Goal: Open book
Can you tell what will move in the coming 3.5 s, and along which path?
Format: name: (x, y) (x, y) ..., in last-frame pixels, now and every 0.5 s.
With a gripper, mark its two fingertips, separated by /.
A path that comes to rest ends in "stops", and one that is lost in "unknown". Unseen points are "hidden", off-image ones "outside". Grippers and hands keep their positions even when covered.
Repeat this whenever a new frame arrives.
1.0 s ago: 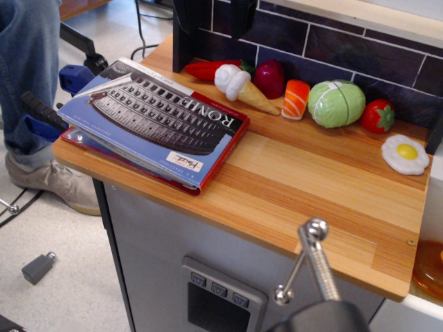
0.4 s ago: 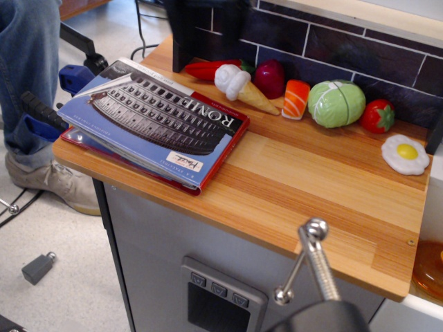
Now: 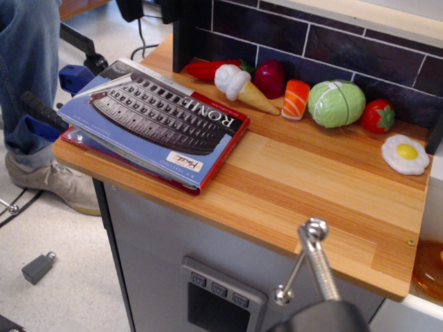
Rome book with blue and red cover: (154, 125) (154, 125) (154, 125) (154, 125) (154, 124) (168, 121) (185, 127) (233, 144)
black robot gripper: (132, 20)/(171, 23) (101, 59)/(136, 65) (99, 73)/(132, 81) (102, 72)/(135, 80) (103, 66)/(136, 71) (174, 57)/(217, 53) (270, 84)/(326, 76) (348, 133)/(413, 125)

